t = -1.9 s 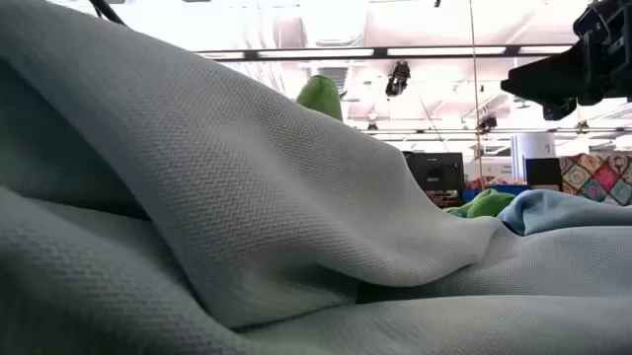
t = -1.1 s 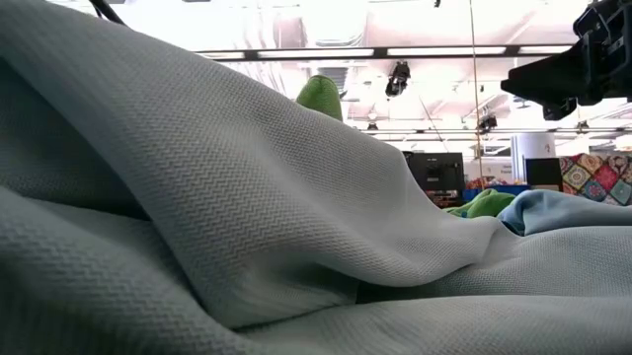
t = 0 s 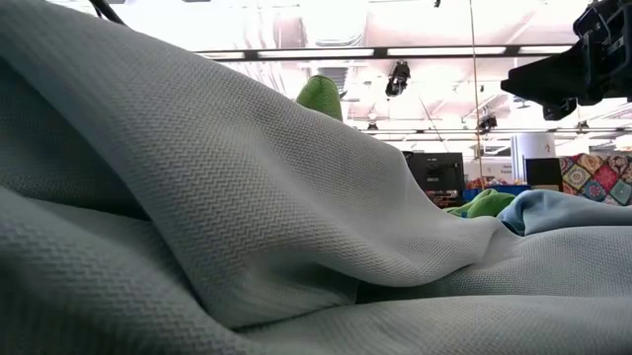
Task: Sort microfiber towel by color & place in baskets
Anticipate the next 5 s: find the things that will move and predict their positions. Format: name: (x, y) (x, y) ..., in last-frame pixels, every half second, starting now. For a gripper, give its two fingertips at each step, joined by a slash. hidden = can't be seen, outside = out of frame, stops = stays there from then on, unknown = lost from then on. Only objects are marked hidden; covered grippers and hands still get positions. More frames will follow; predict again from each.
left gripper: (148, 69)/(154, 83) (148, 69)/(154, 83) (148, 69)/(154, 83) (148, 69)/(154, 83) (148, 68)/(154, 83) (148, 65)/(154, 84) (149, 62)/(154, 84) (152, 55)/(155, 80) (153, 52)/(155, 76) (158, 35)/(158, 60) (149, 7)/(153, 28)
right gripper: (509, 74)/(501, 85) (509, 74)/(501, 85) (509, 74)/(501, 85) (509, 72)/(501, 85) (509, 71)/(501, 85) (508, 68)/(501, 86) (504, 66)/(500, 87) (499, 69)/(499, 89) (499, 71)/(500, 91) (499, 66)/(500, 88) (510, 18)/(508, 41)

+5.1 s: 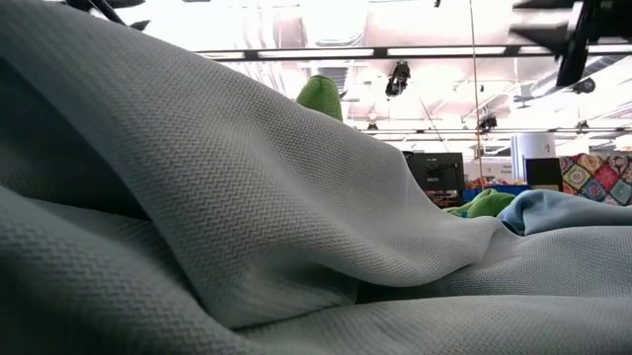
right gripper: (512, 6)/(510, 30) outside outside outside outside outside outside outside (477, 53)/(478, 59) (478, 98)/(482, 99) (466, 133)/(471, 132)

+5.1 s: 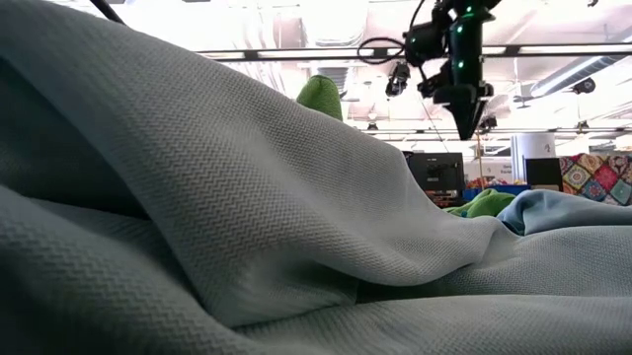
green microfiber towel: (488, 209) (488, 209) (488, 209) (488, 210) (487, 212) (485, 212) (484, 212) (484, 212) (483, 211) (449, 182) (407, 153)
right gripper: (463, 139)/(468, 138) (482, 170)/(486, 166) (498, 194)/(501, 189) (494, 205)/(499, 199) (497, 212)/(503, 206) (502, 219)/(506, 213) (507, 225)/(510, 220) (506, 223)/(509, 220) (500, 219)/(503, 217) (444, 149)/(447, 149) (396, 105)/(398, 106)

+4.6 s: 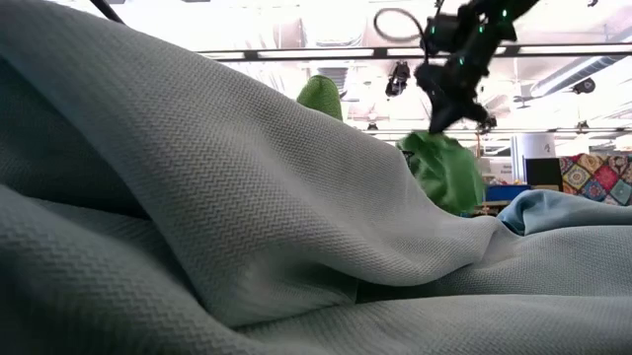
green microfiber towel: (441, 176) (398, 147) (355, 119) (316, 99) (290, 108) (290, 119) hidden hidden hidden hidden hidden
right gripper: (432, 133)/(434, 133) (387, 98)/(389, 99) (342, 63)/(344, 65) (302, 38)/(304, 41) (280, 57)/(283, 60) (293, 77)/(301, 84) (312, 89)/(322, 100) (331, 98)/(340, 108) (342, 99)/(350, 107) (339, 77)/(348, 90) (336, 57)/(347, 74)

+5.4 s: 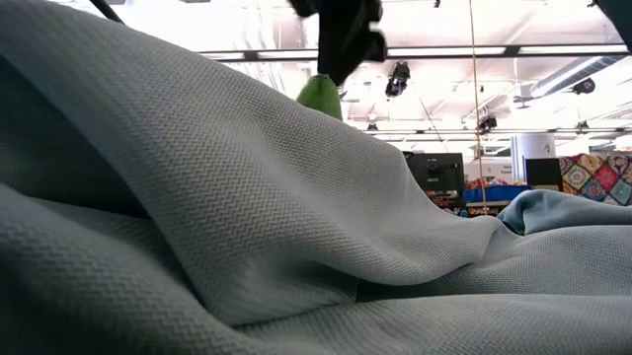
green microfiber towel: (319, 120) hidden hidden hidden (318, 124) (306, 87) (308, 60) (297, 51) (311, 70) (327, 91) (340, 110)
right gripper: (323, 76)/(335, 88) (303, 141)/(318, 148) (303, 162)/(315, 164) (306, 147)/(311, 148) (303, 80)/(308, 82) (297, 20)/(301, 23) outside outside outside (322, 19)/(329, 19) (329, 49)/(342, 49)

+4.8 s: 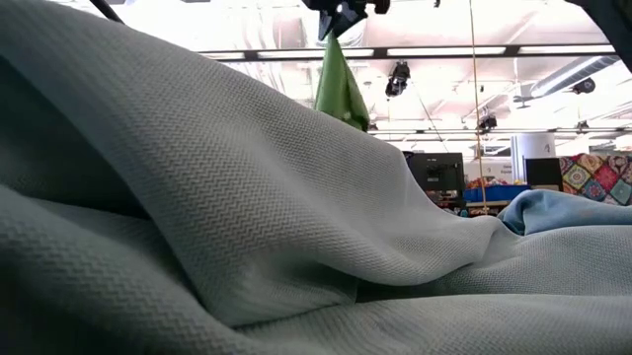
blue microfiber towel: (567, 216) (567, 216) (567, 216) (567, 216) (567, 216) (567, 216) (567, 216) (566, 219) (558, 216) (540, 193) (523, 170)
right gripper: (320, 39)/(333, 38) (344, 63)/(356, 66) (375, 78)/(387, 86) (440, 101)/(447, 102) (495, 124)/(500, 122) (544, 163)/(550, 160) (575, 200)/(582, 195) (582, 222)/(592, 215) (568, 218)/(582, 212) (527, 168)/(539, 165) (486, 117)/(495, 117)

